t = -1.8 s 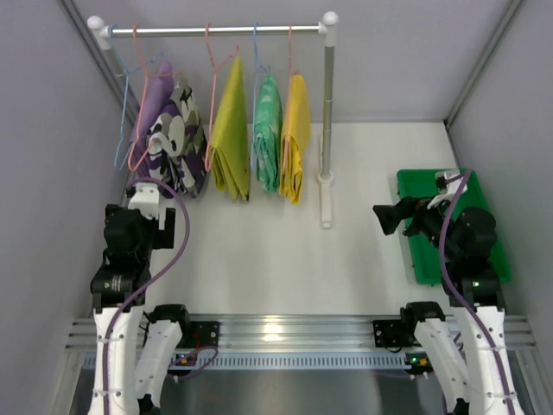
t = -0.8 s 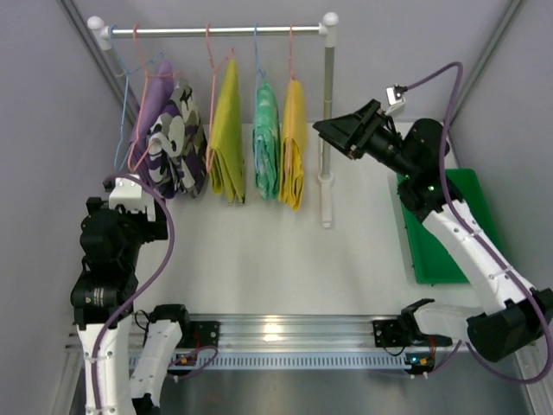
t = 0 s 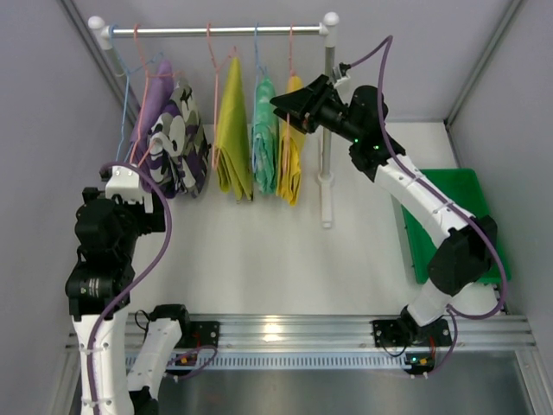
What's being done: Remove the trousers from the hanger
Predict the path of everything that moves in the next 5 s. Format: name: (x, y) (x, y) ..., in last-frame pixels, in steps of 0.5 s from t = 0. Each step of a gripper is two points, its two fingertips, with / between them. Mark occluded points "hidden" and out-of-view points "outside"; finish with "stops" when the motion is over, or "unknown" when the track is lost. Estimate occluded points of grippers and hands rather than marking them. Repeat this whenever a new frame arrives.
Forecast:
yellow trousers: (291, 140) (292, 139) (292, 139) (294, 136) (296, 133) (305, 139) (311, 137) (299, 152) (297, 171) (299, 175) (306, 172)
pink wire hanger: (289, 102) (289, 102) (290, 102) (292, 96) (298, 95) (310, 113) (318, 129) (310, 149) (306, 167) (309, 166) (318, 164)
green and white patterned trousers: (265, 137) (267, 134) (268, 133) (267, 138) (268, 136) (268, 144) stops
blue wire hanger: (257, 99) (258, 99) (258, 100) (259, 101) (261, 102) (260, 108) (259, 115) stops
olive-green trousers: (233, 134) (234, 134) (234, 135) (231, 135) (232, 135) (233, 139) (230, 146) (233, 140) (232, 141) (232, 147) (234, 140)
white and silver clothes rack: (213, 119) (213, 119) (213, 119) (213, 119) (214, 121) (215, 126) (216, 132) stops
robot's left gripper: (116, 203)/(157, 204) (112, 198)/(155, 198) (113, 198)/(155, 197) (113, 191)/(155, 191) (114, 178)/(157, 178) (159, 152)/(194, 163) (206, 132)/(221, 136) (212, 124)/(223, 132) (270, 144)/(276, 152) (316, 145)/(323, 147) (344, 146)/(345, 146)
robot's right gripper: (271, 101)/(274, 110) (264, 110)/(266, 116) (266, 118)/(266, 119) (269, 106)/(269, 107) (271, 95)/(271, 96) (289, 137)/(289, 137) (297, 150)/(297, 149) (283, 173)/(284, 173) (286, 191)/(286, 191) (288, 186)/(288, 185) (300, 179)/(300, 178)

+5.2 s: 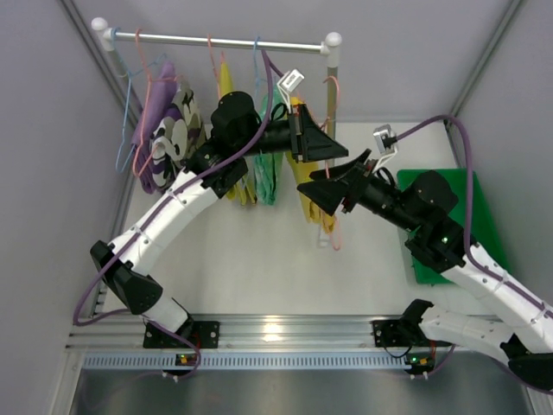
yellow trousers: (310, 169) (304, 183) (307, 178) (307, 178) (307, 178) (307, 179) (308, 183) (312, 185) (332, 179) (357, 166) (467, 176)
pink wire hanger: (322, 164) (322, 170) (322, 161) (322, 161) (322, 161) (322, 162) (323, 165) (324, 168) (320, 180) (314, 189) (310, 203)
robot's left gripper: (347, 150)/(348, 150) (346, 158)/(346, 158) (347, 149)/(348, 149) (347, 148)/(347, 148) (347, 148)/(348, 148) (347, 148)/(348, 148) (348, 150)/(348, 150) (348, 155)/(349, 155) (337, 179)/(337, 179) (328, 195)/(328, 196) (327, 209)/(327, 209)
robot's right gripper: (299, 184)/(310, 173) (344, 201)/(374, 178) (326, 229)/(351, 202) (318, 241)/(337, 209) (316, 228)/(335, 204) (314, 227)/(332, 202) (317, 214)/(335, 195) (323, 195)/(325, 193) (342, 173)/(345, 171) (387, 141)/(390, 139) (519, 136)/(524, 136)

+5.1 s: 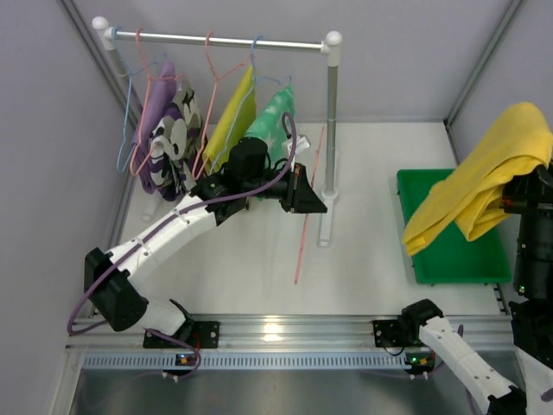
yellow trousers: (482, 177) (467, 210) (487, 231) (445, 232) (434, 228) stops
pink wire hanger: (309, 205) (303, 204) (303, 204) (306, 205) (308, 207) (315, 200) (323, 190) (326, 181) (326, 169) (325, 156) (320, 111)
robot's left gripper: (327, 210)/(327, 210) (322, 210)/(322, 210) (322, 210)/(322, 210) (324, 209)/(325, 209) (326, 209)/(327, 209) (330, 195)/(331, 195) (343, 180)/(343, 180) (344, 173)/(347, 173) (309, 166)/(325, 181) (261, 140)/(284, 158) (232, 132)/(258, 148)
robot's right gripper: (529, 140)/(534, 140) (485, 182)/(489, 183) (502, 195)/(506, 196) (457, 197)/(467, 197) (429, 178)/(460, 171) (371, 206)/(377, 197) (317, 214)/(322, 207) (310, 198)/(311, 198) (314, 192)/(314, 192) (308, 171)/(308, 171) (304, 121)/(304, 121)

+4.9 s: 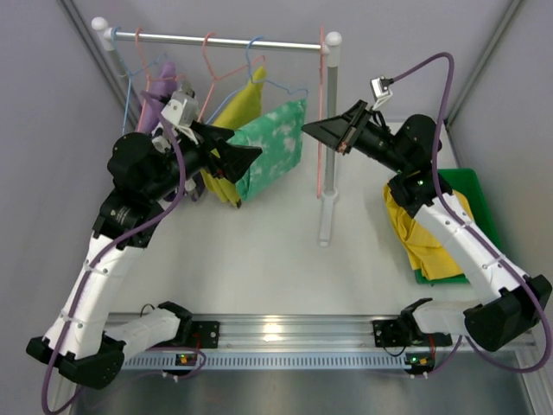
pink wire hanger: (321, 114) (317, 88) (321, 71) (317, 75) (314, 89) (316, 95) (315, 94) (313, 93) (311, 91) stops
green and white patterned trousers: (268, 148) (269, 141) (270, 120) (273, 137) (273, 140) (272, 134) stops
blue wire hanger: (245, 104) (249, 97) (253, 83) (257, 92) (259, 95) stops
olive-green trousers: (232, 141) (232, 143) (235, 126) (234, 138) (233, 143) (235, 131) (232, 141) (232, 145) (232, 145) (232, 144) (233, 129)
white and silver clothes rack: (216, 131) (217, 126) (220, 116) stops
robot's left gripper: (234, 132)/(260, 148) (229, 131)/(255, 147) (230, 131)/(256, 145) (231, 130)/(257, 144) (229, 130)/(255, 143) (221, 115)/(248, 128) (214, 106)/(244, 116) (200, 101)/(232, 107) (186, 100)/(218, 105) (188, 103)/(220, 108) (182, 104)/(215, 107)
robot's right gripper: (303, 126)/(304, 126) (301, 100)/(301, 100) (304, 81)/(304, 81) (301, 91)/(301, 92) (298, 105)/(300, 108) (303, 106)/(310, 114) (323, 128)/(338, 126) (273, 119)/(285, 121) (243, 102)/(254, 109) (240, 104)/(241, 106) (241, 102)/(241, 102)

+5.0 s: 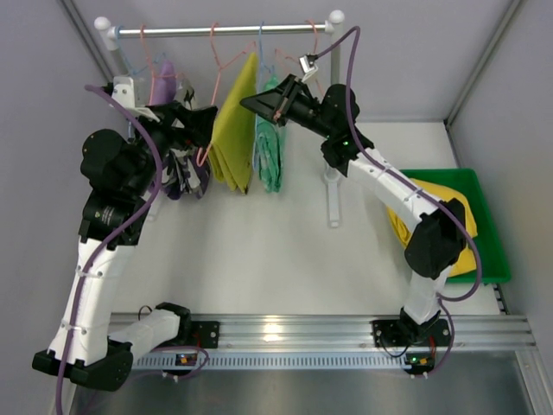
green and white patterned trousers: (270, 136) (266, 118) (270, 121) (266, 145) (264, 150) (268, 150) (277, 160) (282, 167) (255, 176) (258, 167) (250, 182)
blue wire hanger: (261, 99) (259, 87) (263, 95) (265, 124) (265, 144) (270, 149) (279, 154) (280, 163) (264, 173) stops
olive-green trousers: (233, 128) (232, 140) (236, 134) (236, 135) (236, 138) (237, 133) (237, 135) (232, 140) (237, 130) stops
robot's left gripper: (181, 104)/(214, 106) (176, 104)/(210, 105) (177, 104)/(211, 105) (212, 110)/(234, 115) (244, 129)/(252, 125) (264, 140)/(269, 137) (255, 138)/(262, 134) (261, 142)/(265, 142) (285, 155)/(287, 153) stops
robot's right gripper: (241, 102)/(241, 102) (239, 91)/(239, 91) (244, 105)/(244, 105) (248, 134)/(248, 134) (246, 158)/(246, 157) (248, 159)/(248, 159) (262, 162)/(262, 162) (260, 171)/(261, 171) (249, 183)/(249, 183) (252, 185)/(253, 184) (295, 200)/(315, 171)

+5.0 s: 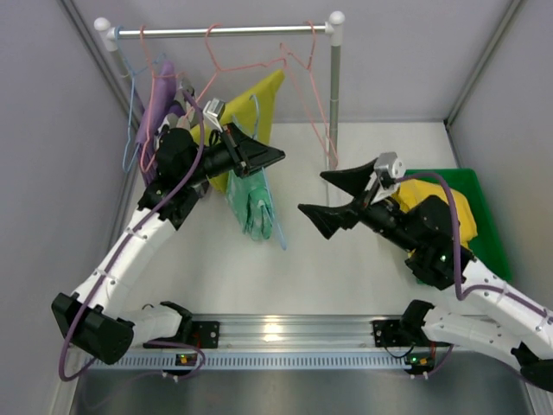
green and white patterned trousers: (250, 183) (254, 172) (257, 162) (257, 159) (257, 157) (256, 160) (260, 167) (289, 174) (335, 151) (404, 128) (494, 145)
blue wire hanger: (262, 173) (263, 160) (265, 150) (265, 148) (264, 147) (266, 152) (270, 164) (277, 174) (283, 175) (281, 188) (273, 183)
robot's left gripper: (283, 153)/(284, 152) (286, 137)/(287, 135) (286, 128)/(286, 127) (286, 126)/(287, 125) (287, 125)/(287, 123) (294, 130)/(294, 129) (296, 147)/(296, 147) (296, 166)/(297, 166) (295, 182)/(295, 182) (290, 198)/(290, 198) (280, 189)/(281, 189)
robot's right gripper: (298, 203)/(319, 173) (283, 219)/(304, 190) (275, 211)/(296, 182) (269, 201)/(289, 174) (272, 188)/(289, 168) (264, 180)/(278, 163) (273, 175)/(274, 174) (301, 165)/(303, 164) (355, 121)/(356, 119) (439, 76)/(441, 75) (545, 129)/(548, 130)

